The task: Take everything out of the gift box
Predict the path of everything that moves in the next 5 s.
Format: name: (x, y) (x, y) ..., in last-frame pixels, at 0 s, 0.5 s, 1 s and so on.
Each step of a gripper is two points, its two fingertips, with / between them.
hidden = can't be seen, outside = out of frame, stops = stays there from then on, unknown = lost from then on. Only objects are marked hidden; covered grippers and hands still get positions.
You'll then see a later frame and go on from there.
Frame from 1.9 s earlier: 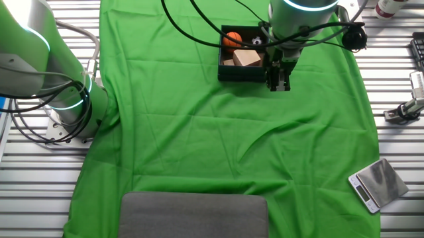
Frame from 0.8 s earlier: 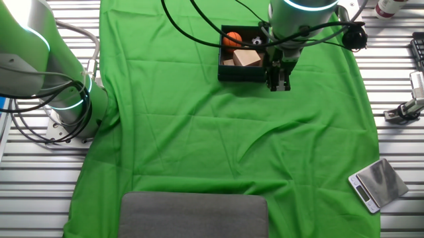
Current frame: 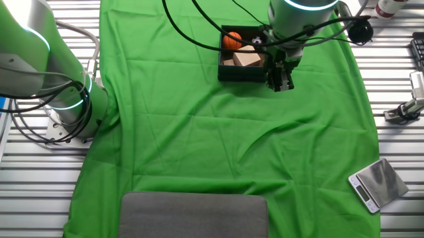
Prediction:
gripper: (270, 86)/(270, 86) (270, 86)/(270, 86) (270, 86)/(270, 86) (269, 86)/(269, 86) (270, 86)/(270, 86) (269, 85)/(269, 85) (263, 74)/(263, 74) (258, 56)/(258, 56) (258, 45)/(258, 45) stops

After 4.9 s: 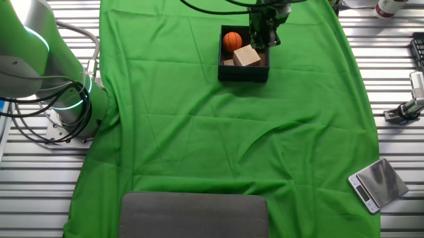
gripper: (254, 45)/(254, 45) (254, 46)/(254, 46) (254, 45)/(254, 45) (254, 40)/(255, 42) (245, 39)/(250, 48) (244, 37)/(255, 56) stops

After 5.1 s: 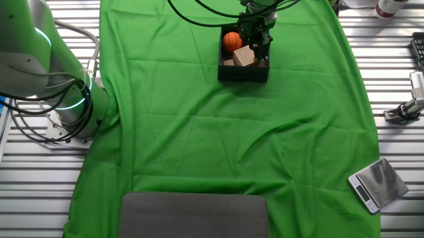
gripper: (243, 38)/(256, 59) (240, 43)/(254, 63) (241, 43)/(255, 63) (241, 42)/(255, 62) (242, 42)/(256, 62) (242, 45)/(256, 65) (242, 48)/(255, 68) (243, 50)/(253, 67) (243, 41)/(252, 57) (244, 32)/(254, 50) (250, 44)/(262, 62)

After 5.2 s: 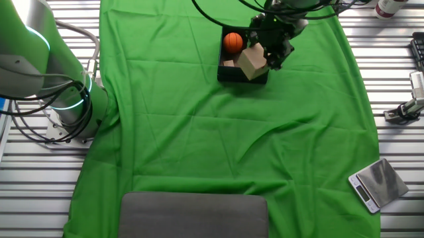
large wooden cube: (253, 61) (254, 61) (258, 68) (262, 74) (263, 84) (264, 97) (264, 107) (264, 116) (264, 125) (266, 130) (268, 130)
gripper: (252, 49)/(265, 66) (252, 49)/(266, 66) (253, 49)/(265, 66) (260, 59)/(273, 77) (261, 82)/(276, 98) (261, 91)/(277, 105) (261, 90)/(277, 106) (262, 103)/(276, 120) (261, 114)/(276, 130) (262, 117)/(277, 133) (264, 118)/(279, 134)

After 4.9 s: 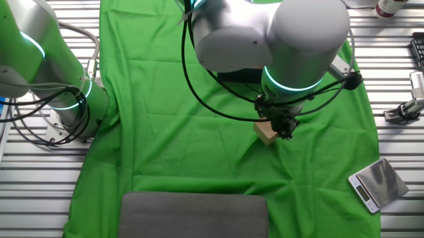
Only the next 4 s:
gripper: (264, 117)/(279, 133) (264, 119)/(278, 134) (263, 120)/(277, 135) (263, 120)/(278, 135) (265, 116)/(283, 134) (263, 105)/(288, 129) stops

